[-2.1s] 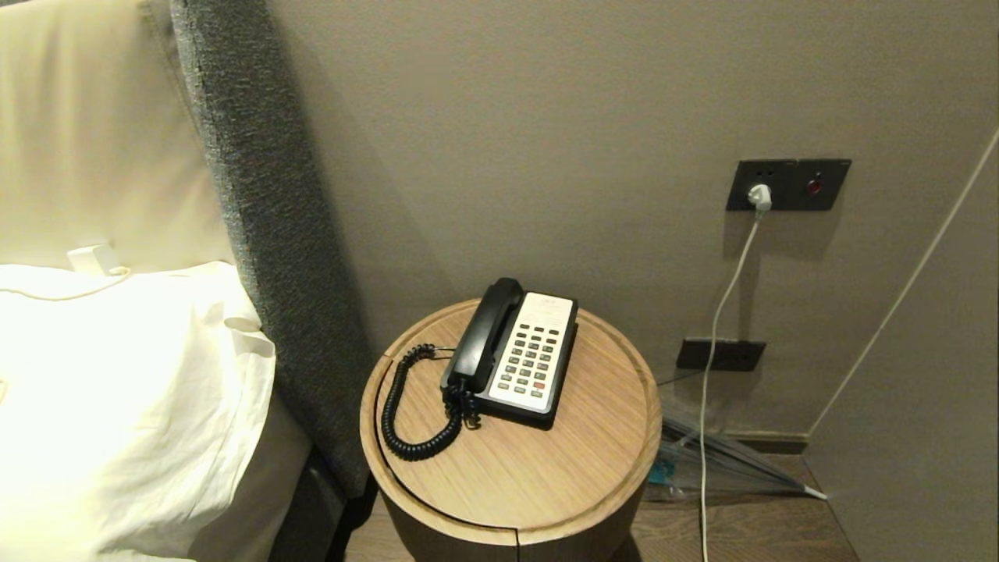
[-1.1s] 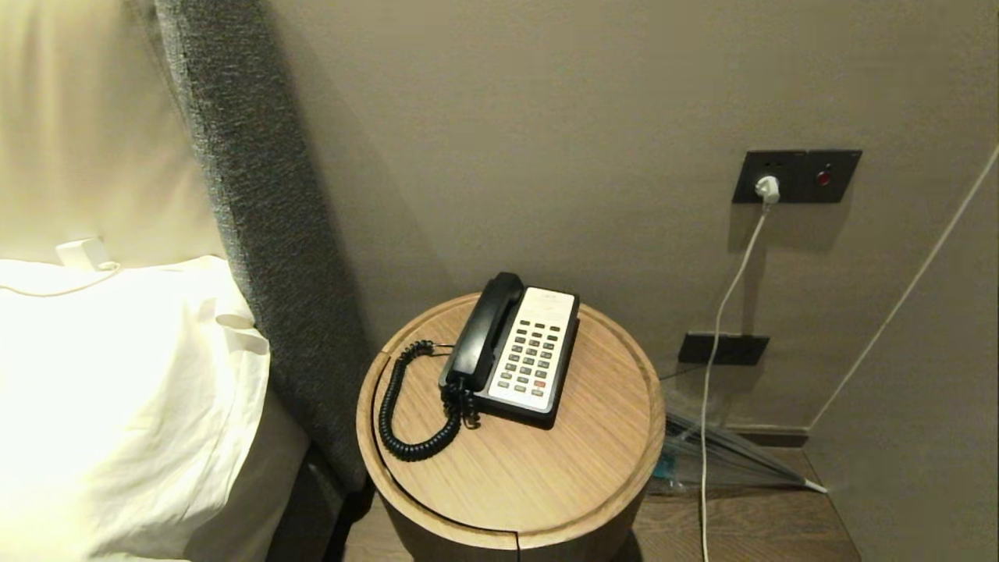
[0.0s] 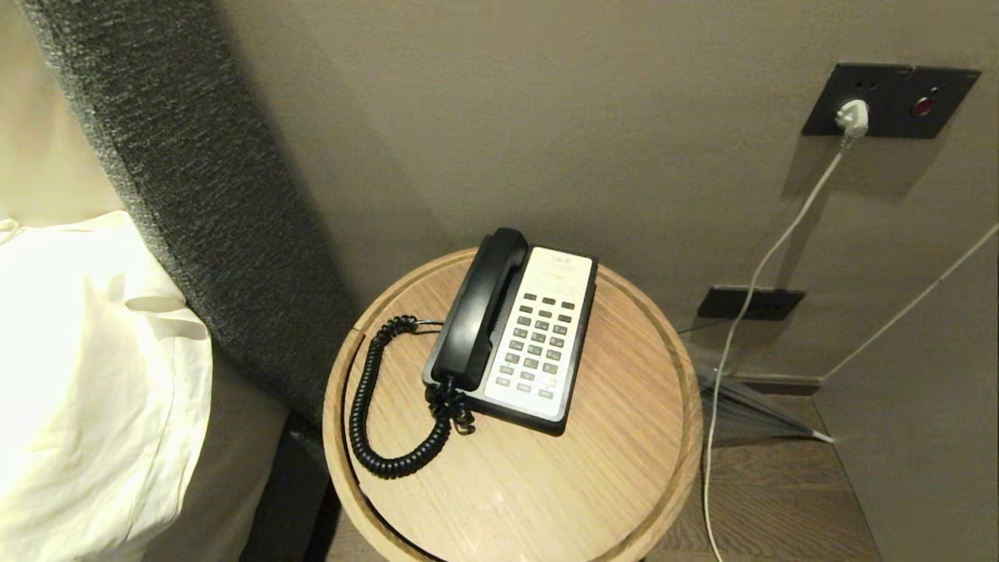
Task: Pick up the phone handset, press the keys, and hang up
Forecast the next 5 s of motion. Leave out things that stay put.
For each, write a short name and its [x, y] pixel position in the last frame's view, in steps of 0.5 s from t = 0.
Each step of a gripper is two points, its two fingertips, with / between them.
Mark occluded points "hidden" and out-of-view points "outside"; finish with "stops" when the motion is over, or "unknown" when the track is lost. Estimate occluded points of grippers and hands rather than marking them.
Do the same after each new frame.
robot's left gripper: outside outside outside outside [65, 248]/[69, 248] [300, 266]/[303, 267] [370, 262]/[404, 275] [383, 265]/[456, 298] [402, 258]/[490, 299] [412, 263]/[504, 305] [412, 267]/[506, 307]

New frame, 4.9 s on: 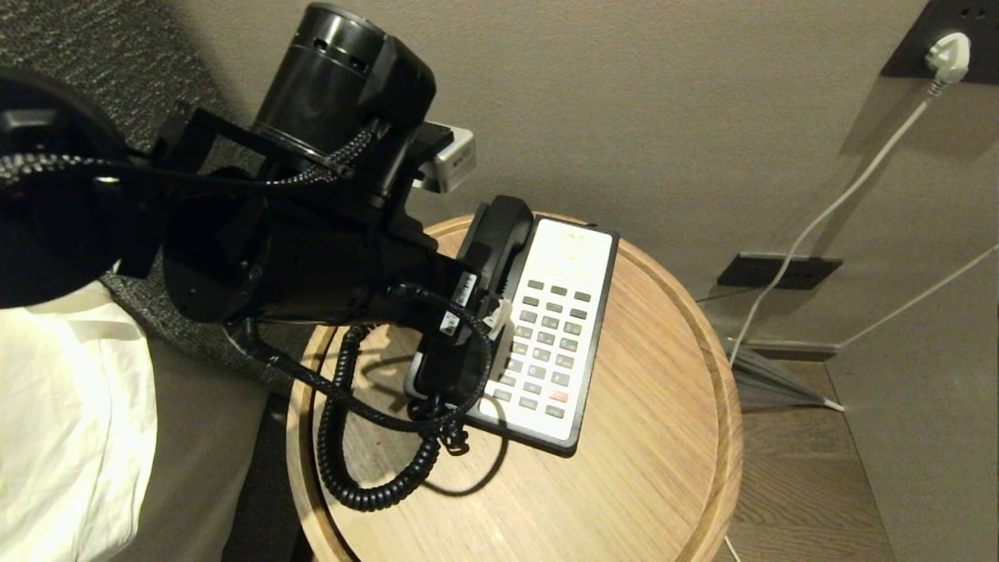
black phone handset: [475, 301] [475, 301] [475, 301] [473, 300] [468, 299] [449, 280] [407, 270] [249, 352] [160, 387] [131, 382] [102, 377]
robot's left gripper: [412, 267]/[505, 307] [408, 263]/[503, 302] [413, 254]/[510, 293] [430, 264]/[497, 290] [448, 273]/[484, 286] [436, 257]/[474, 269] [393, 229]/[436, 235] [246, 294]/[287, 290] [89, 340]/[95, 334] [76, 339]/[79, 332] [64, 363]/[69, 362]

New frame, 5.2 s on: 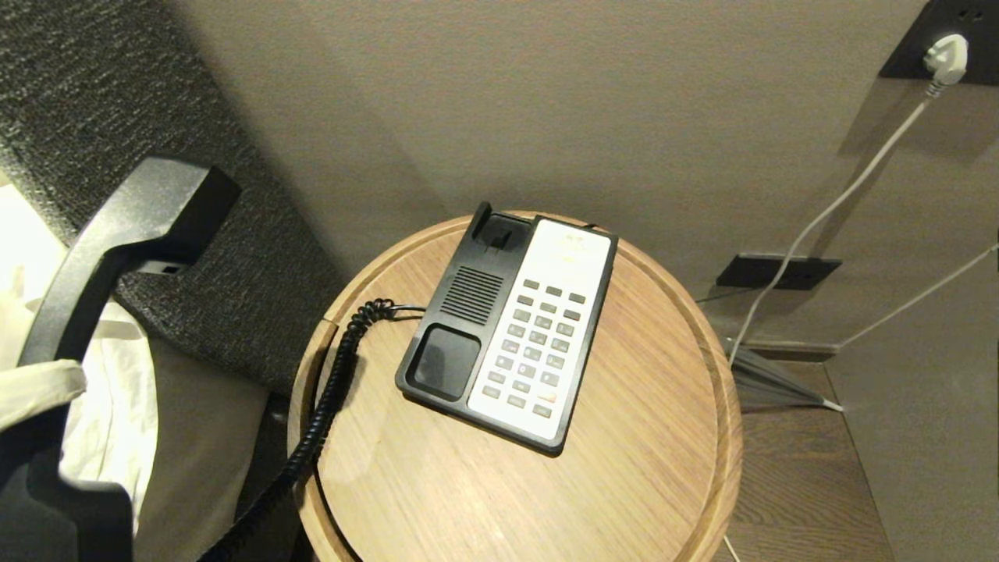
black phone handset: [91, 375] [92, 373] [93, 371] [89, 369] [86, 367] [82, 365] [77, 364] [75, 366] [73, 370] stops
robot's left gripper: [62, 367]/[67, 369] [65, 354]/[68, 353] [71, 365]/[74, 365] [65, 360]/[66, 360] [60, 360]/[59, 359] [56, 359]/[54, 358] [49, 359]/[45, 358] [49, 362]/[46, 361] [49, 366]/[45, 365] [44, 373]/[40, 372] [39, 371]/[33, 370]
robot's right gripper: outside outside [753, 290]/[754, 289] [636, 291]/[638, 290] [579, 317]/[581, 317] [567, 332]/[569, 331] [566, 334]/[568, 333] [566, 325]/[568, 324] [568, 327]/[570, 326] [562, 339]/[564, 338] [560, 343]/[562, 342]

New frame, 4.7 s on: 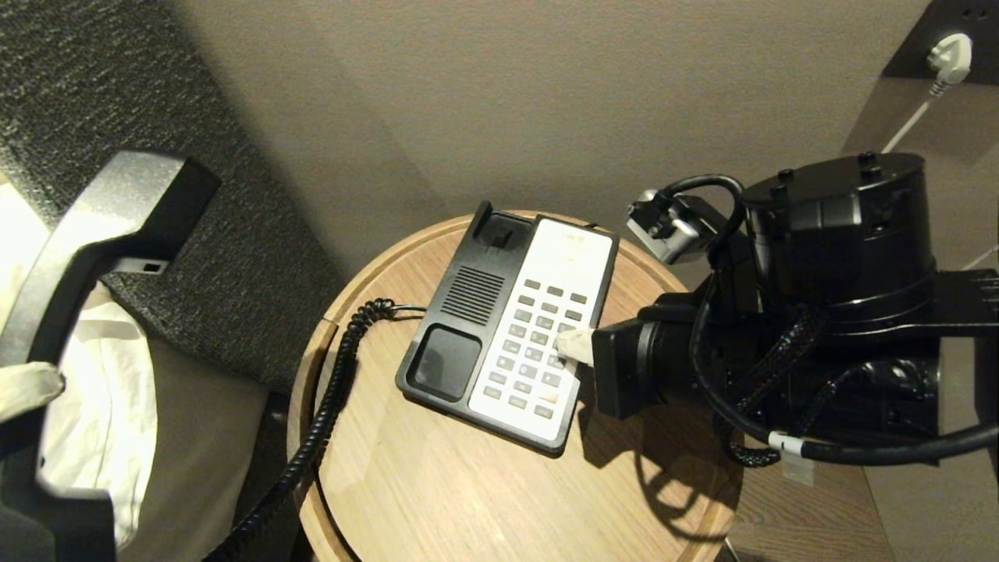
black phone handset: [69, 375] [64, 371] [62, 372] [63, 383] [61, 386] [53, 381] [49, 377] [53, 383] stops
robot's left gripper: [42, 372]/[37, 372] [36, 369]/[30, 369] [31, 370]/[23, 369] [40, 387]/[35, 389] [35, 389]/[29, 392] [27, 383]/[19, 385] [18, 377]/[7, 377] [26, 383]/[18, 385] [28, 385]/[19, 387] [23, 385]/[13, 387] [20, 385]/[9, 387]
robot's right gripper: [561, 340]/[563, 340] [560, 343]/[562, 342] [564, 339]/[566, 338] [570, 338]/[572, 337] [566, 359]/[568, 358] [560, 362]/[562, 361] [561, 365]/[563, 364] [559, 372]/[561, 371] [555, 406]/[557, 404] [553, 412]/[555, 410] [549, 416]/[551, 415]

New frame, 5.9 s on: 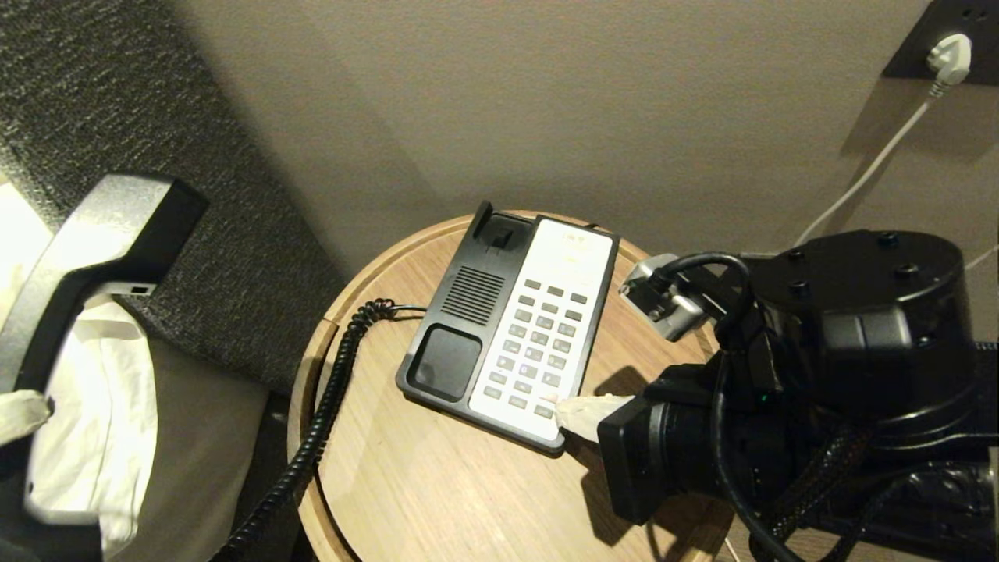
black phone handset: [55, 397] [55, 396] [55, 395] [54, 394] [54, 400] [80, 405] [166, 382] [316, 347] [422, 314] [450, 295] [455, 301]
robot's left gripper: [30, 397]/[22, 401] [40, 395]/[35, 398] [37, 393]/[31, 396] [29, 395]/[21, 399] [20, 393]/[9, 396] [51, 411]/[50, 418] [148, 358]/[166, 360] [336, 308]/[376, 327] [393, 271]/[433, 289] [429, 271]/[469, 289] [432, 275]/[472, 292]
robot's right gripper: [561, 410]/[563, 409] [573, 409]/[575, 408] [559, 409]/[561, 408] [546, 409]/[548, 408] [546, 413]/[548, 412] [556, 398]/[558, 397] [597, 377]/[599, 376] [718, 337]/[719, 337] [774, 331]/[776, 331] [804, 347]/[806, 347] [811, 346]/[813, 346]

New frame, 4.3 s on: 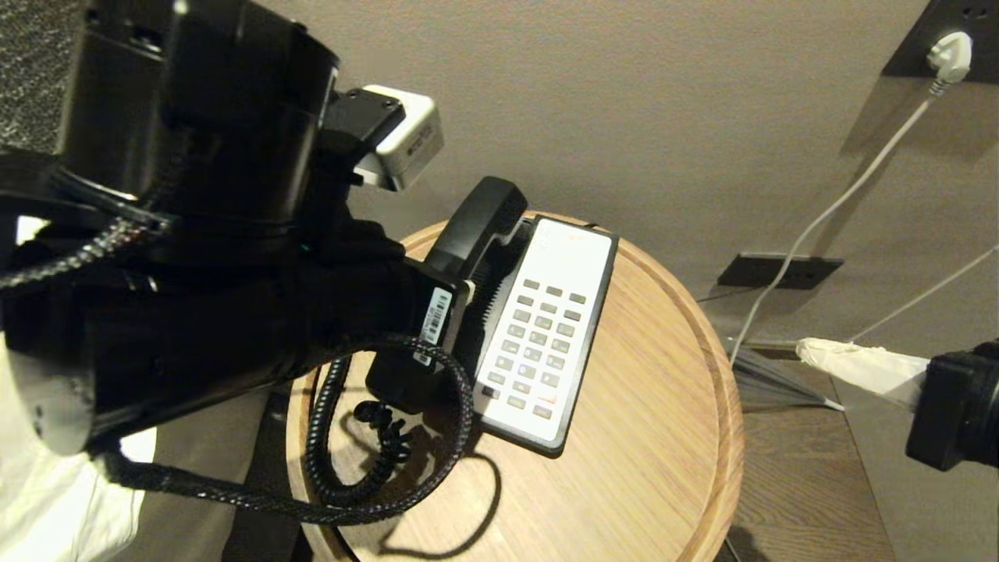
black phone handset: [448, 293] [453, 299] [458, 306] [463, 309] stops
robot's left gripper: [422, 266]/[463, 284] [429, 272]/[469, 289] [436, 281]/[475, 298] [444, 287]/[483, 303] [438, 281]/[475, 296] [443, 282]/[480, 297] [450, 288]/[486, 304] [447, 287]/[493, 306] [432, 250]/[516, 279] [373, 246]/[434, 259] [314, 268]/[319, 268]
robot's right gripper: [799, 346]/[801, 346] [808, 347]/[809, 347] [822, 350]/[824, 349] [834, 348]/[835, 348] [840, 346]/[841, 346] [842, 347]/[843, 347] [842, 350]/[844, 350] [843, 352]/[844, 352] [840, 366]/[842, 366] [827, 369]/[829, 368] [797, 363]/[799, 363]

